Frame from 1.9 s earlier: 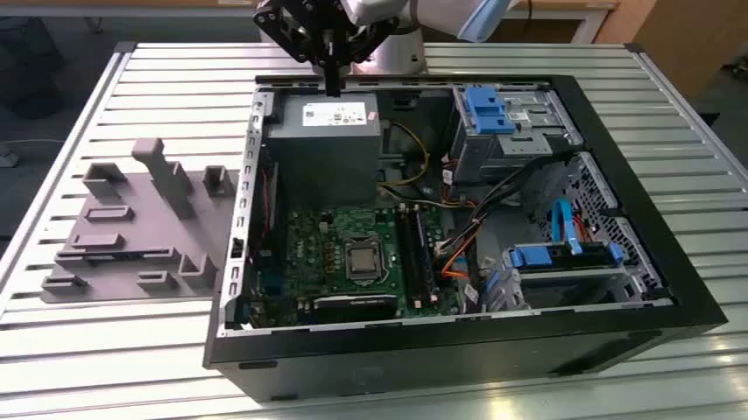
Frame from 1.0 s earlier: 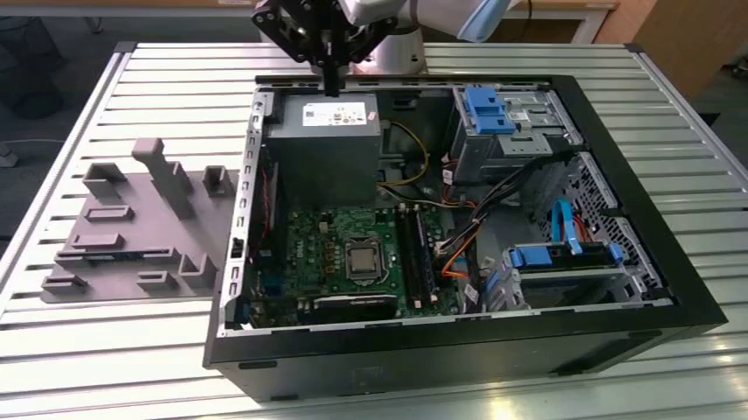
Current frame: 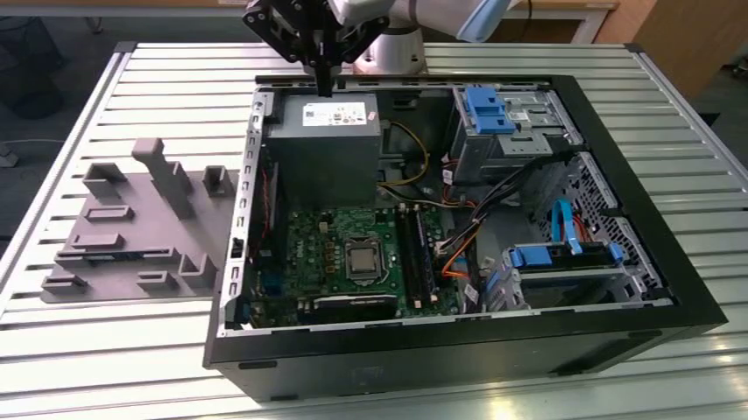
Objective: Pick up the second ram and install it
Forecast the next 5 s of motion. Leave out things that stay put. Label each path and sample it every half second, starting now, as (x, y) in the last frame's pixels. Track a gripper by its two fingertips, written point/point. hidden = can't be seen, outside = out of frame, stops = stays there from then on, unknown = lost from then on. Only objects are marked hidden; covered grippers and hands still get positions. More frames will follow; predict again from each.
gripper: (324, 101)/(324, 101) (319, 102)/(318, 102) (313, 102)/(312, 102) (307, 102)/(306, 102) (301, 103)/(301, 103) (297, 103)/(296, 103) (292, 103)/(292, 103) (288, 104)/(287, 104) (283, 104)/(282, 104) (279, 105)/(278, 105) (275, 105)/(274, 105)

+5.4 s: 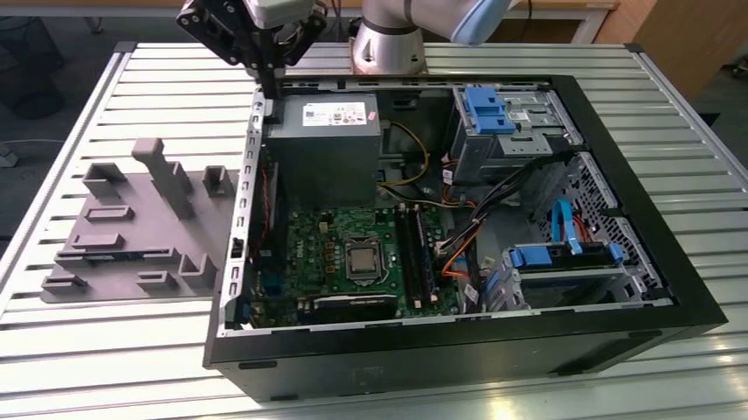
gripper: (272, 105)/(271, 105) (268, 106)/(268, 106) (265, 106)/(264, 106) (261, 107)/(260, 107) (259, 107)/(258, 107) (258, 107)/(257, 107) (250, 107)/(250, 107) (243, 108)/(243, 108) (236, 109)/(236, 109) (228, 114)/(228, 114) (221, 117)/(220, 117)

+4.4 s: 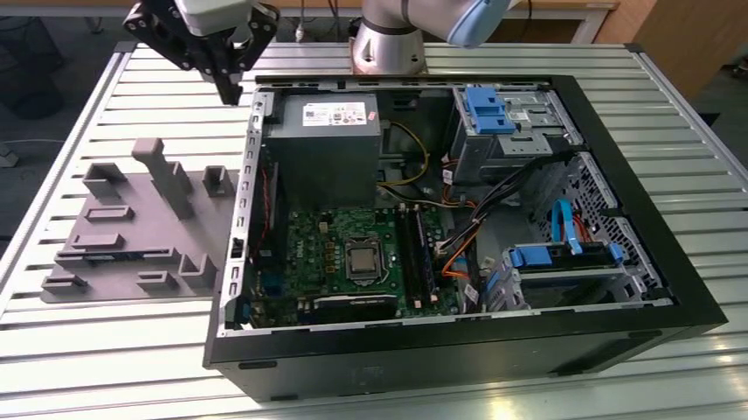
gripper: (230, 113)/(229, 113) (222, 117)/(222, 117) (220, 117)/(219, 117) (220, 117)/(219, 117) (217, 117)/(216, 117) (211, 118)/(210, 118) (205, 118)/(205, 118) (200, 118)/(199, 118) (194, 119)/(194, 119) (189, 119)/(188, 119) (182, 120)/(181, 120)

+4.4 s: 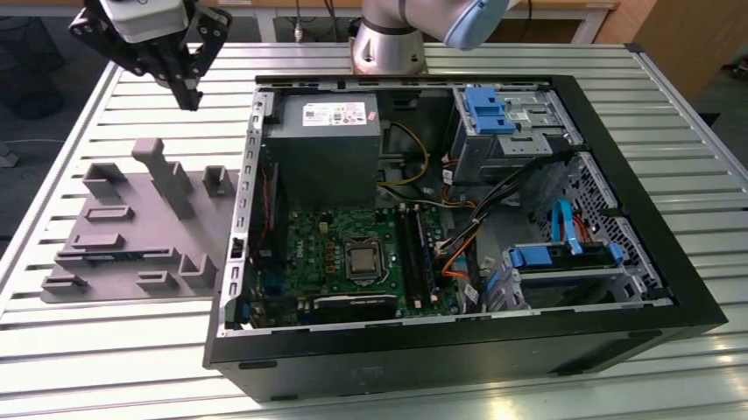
gripper: (190, 119)/(189, 119) (183, 120)/(182, 120) (178, 121)/(177, 121) (171, 128)/(171, 128) (158, 132)/(158, 132) (140, 133)/(139, 133) (131, 134)/(130, 134) (130, 134)/(130, 134) (130, 134)/(129, 134) (105, 136)/(104, 136) (102, 136)/(101, 136)

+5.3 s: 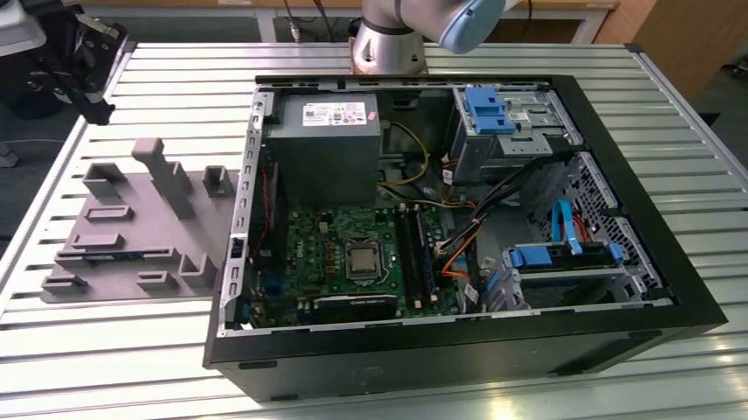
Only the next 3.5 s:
gripper: (101, 136)/(100, 136) (84, 140)/(83, 140) (64, 146)/(63, 146) (52, 150)/(51, 150) (45, 152)/(45, 152) (45, 153)/(44, 153) (35, 157)/(34, 157) (31, 163)/(30, 163)

